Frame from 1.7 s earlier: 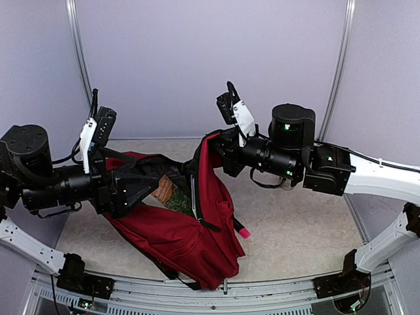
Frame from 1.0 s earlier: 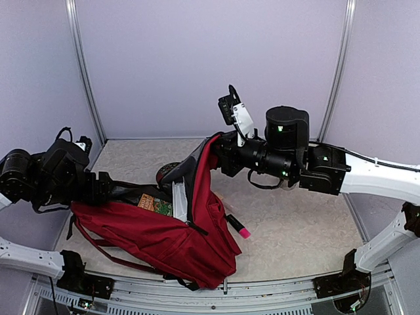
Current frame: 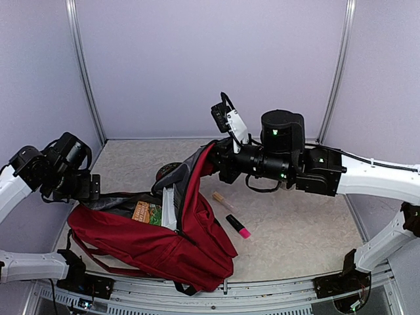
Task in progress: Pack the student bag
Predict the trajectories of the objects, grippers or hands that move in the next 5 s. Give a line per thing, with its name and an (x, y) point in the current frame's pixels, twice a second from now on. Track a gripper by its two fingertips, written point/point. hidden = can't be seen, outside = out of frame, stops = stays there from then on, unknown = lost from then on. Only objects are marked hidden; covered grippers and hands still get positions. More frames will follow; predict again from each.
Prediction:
red backpack: (167, 228) (167, 222) (166, 216) (164, 208) (161, 199) (159, 190) (161, 192) (163, 192) (171, 190) (200, 187) (202, 187)
orange and green book: (156, 222) (157, 217) (157, 211) (158, 202) (160, 191) (161, 180) (160, 180) (162, 180) (169, 182) hidden hidden
white book: (172, 215) (174, 214) (176, 212) (177, 209) (177, 206) (177, 202) (178, 203) (181, 205) (187, 200) (214, 200) (216, 201)
robot's left gripper: (71, 192)/(100, 192) (91, 207)/(109, 206) (100, 174)/(101, 174) (145, 102)/(146, 102) (156, 97)/(157, 97) (157, 99)/(158, 100) (156, 103)/(157, 104) (160, 104)/(161, 105) (156, 100)/(181, 117) (141, 162)/(162, 179) (161, 204)/(186, 228)
robot's right gripper: (202, 149)/(202, 149) (202, 148)/(202, 148) (197, 145)/(197, 145) (171, 142)/(171, 141) (172, 174)/(174, 146) (198, 173)/(191, 140) (171, 115)/(181, 91) (160, 132)/(166, 117) (182, 131)/(182, 131) (203, 123)/(203, 123) (204, 123)/(204, 123)

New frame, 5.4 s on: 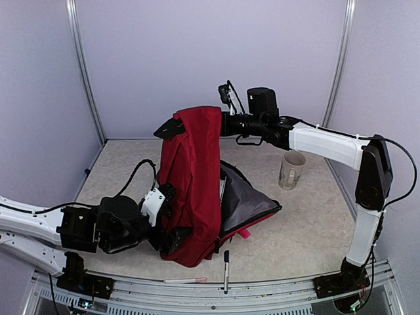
red backpack: (205, 188) (205, 190) (204, 189) (201, 180) (196, 172) (199, 175) (202, 177) (202, 178) (204, 181) (203, 182) (199, 181)
white book: (219, 198) (220, 198) (219, 197) (215, 188) (203, 165) (206, 171) hidden hidden hidden hidden hidden
robot's left gripper: (171, 208)/(192, 229) (182, 222)/(201, 253) (182, 221)/(201, 246) (180, 212)/(181, 213) (171, 182)/(171, 183) (176, 184)/(177, 185) (179, 185)/(179, 186) (178, 185)/(179, 185) (175, 186)/(176, 187) (170, 188)/(171, 188) (149, 191)/(150, 192)
robot's right gripper: (205, 123)/(205, 123) (206, 122)/(206, 122) (206, 122)/(206, 122) (211, 128)/(217, 126) (215, 157)/(219, 146) (198, 185)/(201, 180) (197, 187)/(201, 183) (197, 182)/(197, 182) (217, 169)/(217, 169) (235, 152)/(235, 152) (256, 123)/(256, 123)

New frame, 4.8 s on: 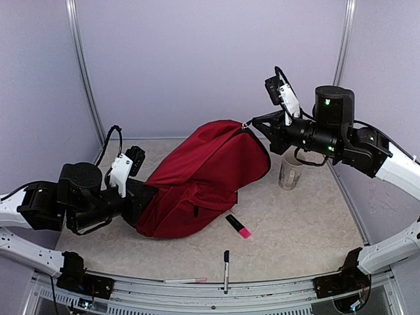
red backpack: (202, 179) (194, 183) (181, 190) (174, 191) (171, 190) (164, 186) (156, 187) (154, 194) (147, 198) (144, 199) (138, 197)
robot's left gripper: (155, 188)/(156, 188) (139, 195)/(147, 200) (124, 148)/(139, 168) (161, 149)/(185, 165) (165, 145)/(167, 147) (142, 143)/(143, 143) (132, 144)/(133, 144) (124, 138)/(144, 151) (143, 122)/(173, 145) (156, 139)/(176, 158) (147, 139)/(148, 140)
robot's right gripper: (255, 121)/(255, 121) (236, 127)/(236, 127) (197, 121)/(197, 121) (183, 120)/(183, 120) (182, 119)/(182, 119) (226, 130)/(226, 130) (231, 157)/(231, 157) (215, 152)/(215, 152) (191, 144)/(191, 144) (185, 146)/(185, 146) (200, 157)/(200, 157)

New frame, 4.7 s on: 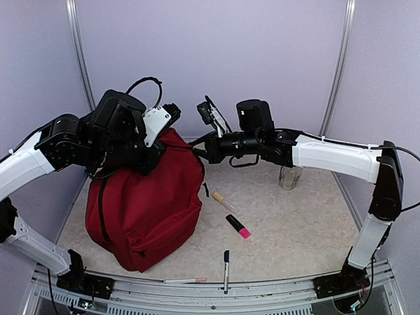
red backpack: (142, 199) (133, 195) (132, 195) (132, 195) (133, 195) (132, 194) (153, 181) (157, 177) (158, 177) (163, 178) (167, 179)
robot's left gripper: (163, 147)/(164, 148) (143, 137)/(144, 138) (138, 138)/(139, 139) (139, 135)/(140, 136) (142, 137)/(143, 138) (134, 136)/(149, 146) (126, 161)/(153, 179) (100, 175)/(127, 180) (106, 193)/(132, 192) (139, 198)/(145, 198) (141, 199)/(143, 199)
robot's right gripper: (187, 149)/(187, 149) (205, 172)/(205, 172) (199, 189)/(199, 189) (198, 194)/(207, 181) (177, 173)/(189, 158) (181, 162)/(181, 162) (199, 140)/(199, 140) (202, 138)/(202, 138) (202, 138)/(202, 138) (201, 138)/(201, 138) (222, 131)/(232, 126)

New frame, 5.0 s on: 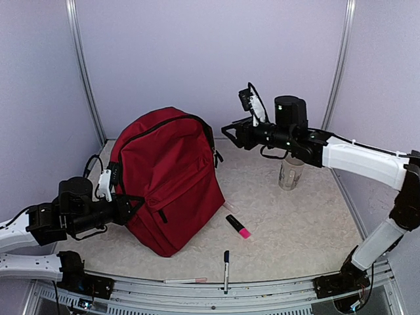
robot's left gripper: (141, 199)/(143, 199) (142, 201)/(144, 201) (144, 202)/(146, 202) (144, 201)/(146, 202) (143, 202)/(145, 202) (142, 202)/(144, 202) (141, 202)/(143, 202) (142, 202)/(143, 202) (143, 202)/(144, 203) (140, 195)/(161, 205) (150, 186)/(167, 193)
robot's right gripper: (222, 131)/(232, 126) (180, 213)/(186, 204) (162, 215)/(169, 207) (159, 215)/(161, 213) (171, 209)/(171, 209) (227, 178)/(227, 178) (210, 199)/(214, 190) (174, 210)/(177, 192) (175, 197)/(177, 184) (177, 182)/(177, 182) (173, 182)/(173, 182)

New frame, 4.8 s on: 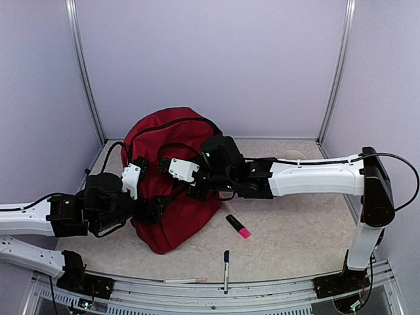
pink and black highlighter: (238, 226) (238, 226) (238, 226) (238, 226) (238, 226) (239, 226) (203, 208) hidden hidden hidden hidden
robot's left gripper: (146, 186)/(171, 198) (161, 188)/(163, 190) (159, 189)/(162, 191) stops
robot's right gripper: (174, 180)/(174, 180) (174, 183)/(174, 183) (202, 184)/(210, 170) (237, 223)/(250, 214) (234, 227)/(241, 221) (236, 227)/(240, 224) (211, 219)/(212, 214) (180, 188)/(181, 182) (177, 179)/(178, 172) (185, 189)/(186, 183) (197, 194)/(197, 189)

